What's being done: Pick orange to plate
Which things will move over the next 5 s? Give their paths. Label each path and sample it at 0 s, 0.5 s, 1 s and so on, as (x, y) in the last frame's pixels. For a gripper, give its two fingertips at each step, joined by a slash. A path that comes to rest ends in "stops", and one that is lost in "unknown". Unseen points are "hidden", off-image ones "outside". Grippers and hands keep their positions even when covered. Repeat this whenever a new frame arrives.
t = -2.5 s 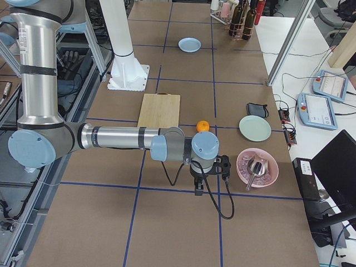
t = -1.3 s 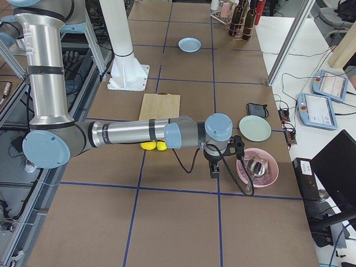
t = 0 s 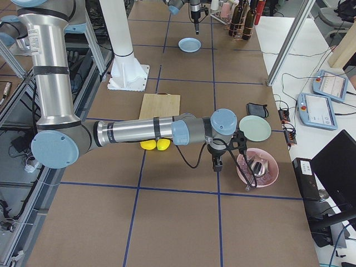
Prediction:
light blue plate: (190, 45) (190, 45) (190, 45) (190, 45) (190, 45) (191, 44) (196, 38) (201, 33) (207, 46) (202, 62) (193, 75)
robot's left gripper: (196, 30)/(197, 35) (192, 35)/(193, 40) (189, 36)/(190, 42) (189, 37)/(189, 42) (188, 40)/(188, 41) (188, 40)/(188, 41) (190, 37)/(190, 37) (199, 27)/(199, 27) (207, 36)/(207, 36) (196, 58)/(196, 58) (188, 70)/(188, 70)
robot's right gripper: (213, 148)/(215, 167) (213, 148)/(215, 167) (213, 148)/(215, 167) (213, 147)/(215, 166) (213, 147)/(216, 165) (214, 146)/(216, 164) (214, 144)/(216, 162) (214, 142)/(217, 161) (215, 139)/(217, 157) (214, 136)/(216, 154) (213, 132)/(215, 150)

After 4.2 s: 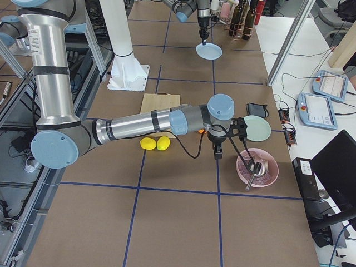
light blue plate: (209, 51) (198, 68) (193, 76) (192, 79) stops
robot's left gripper: (204, 46)/(204, 46) (191, 64)/(191, 64) (187, 71)/(188, 71) (191, 66)/(193, 68) (199, 54)/(202, 58) (202, 46)/(203, 51) (203, 42)/(204, 47) (205, 39)/(206, 44) (206, 38)/(207, 43) stops
robot's right gripper: (215, 137)/(217, 155) (214, 135)/(216, 153) (213, 131)/(215, 149) (213, 127)/(214, 144) (214, 117)/(215, 132) (210, 111)/(211, 124) (207, 112)/(209, 124) (204, 117)/(207, 128) (203, 120)/(206, 131) stops

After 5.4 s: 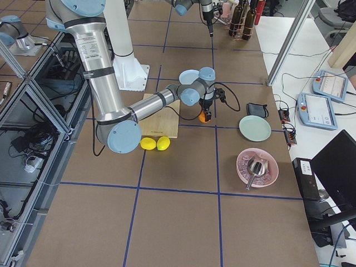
orange: (205, 116) (206, 97) (201, 82) (197, 77) (195, 75) stops
robot's left gripper: (210, 31)/(211, 36) (216, 17)/(216, 24) (217, 6)/(215, 13) outside/(208, 5) outside/(205, 1) outside/(205, 0) outside outside outside stops
robot's right gripper: (204, 111)/(207, 120) (205, 93)/(209, 101) (200, 77)/(202, 85) (196, 72)/(197, 79) (194, 73)/(195, 79) (192, 71)/(194, 79) (193, 63)/(195, 71) (199, 71)/(202, 81) (208, 91)/(213, 102) (214, 117)/(220, 132) (209, 150)/(214, 169)

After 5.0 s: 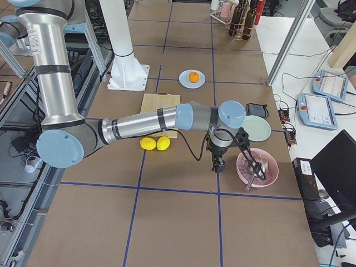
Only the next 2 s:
robot's right gripper: (208, 151)/(214, 170) (203, 167)/(206, 187) stops

